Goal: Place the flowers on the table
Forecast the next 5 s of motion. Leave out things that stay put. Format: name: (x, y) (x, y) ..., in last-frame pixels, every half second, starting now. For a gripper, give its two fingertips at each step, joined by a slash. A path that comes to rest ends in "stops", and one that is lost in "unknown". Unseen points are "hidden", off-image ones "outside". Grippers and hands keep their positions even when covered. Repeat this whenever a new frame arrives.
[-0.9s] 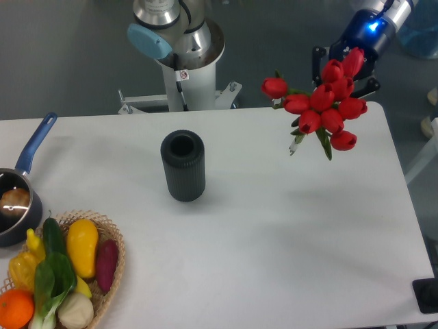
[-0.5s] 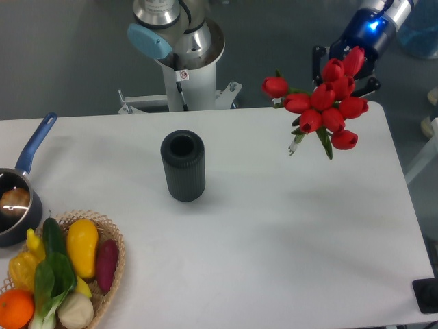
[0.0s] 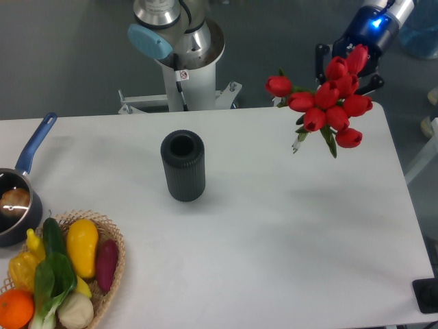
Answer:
red tulip bouquet: (325, 104) (327, 103) (330, 108) (334, 124) (343, 145) (341, 161) (321, 182) (302, 204) (290, 213) (286, 213) (282, 211)
gripper: (319, 112)/(317, 111) (322, 108)/(320, 107) (326, 102)/(324, 101) (330, 112)/(328, 111) (331, 136)/(329, 135) (339, 142)/(337, 142) (324, 162)/(322, 162) (308, 186)/(304, 184) (294, 195)/(290, 194) (292, 195)/(287, 193) (291, 192)/(287, 190)

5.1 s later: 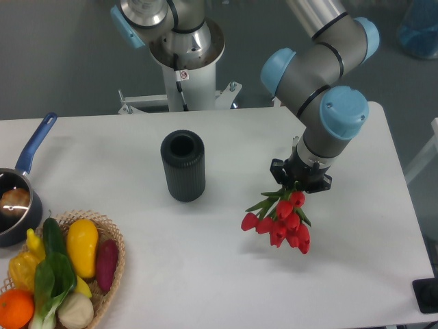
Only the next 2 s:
red tulip bouquet: (281, 211) (274, 212) (270, 215) stops
gripper: (291, 192)/(286, 190) (289, 193)/(279, 189) (294, 195)/(275, 189) (318, 196)/(280, 185) (344, 200)/(300, 189)

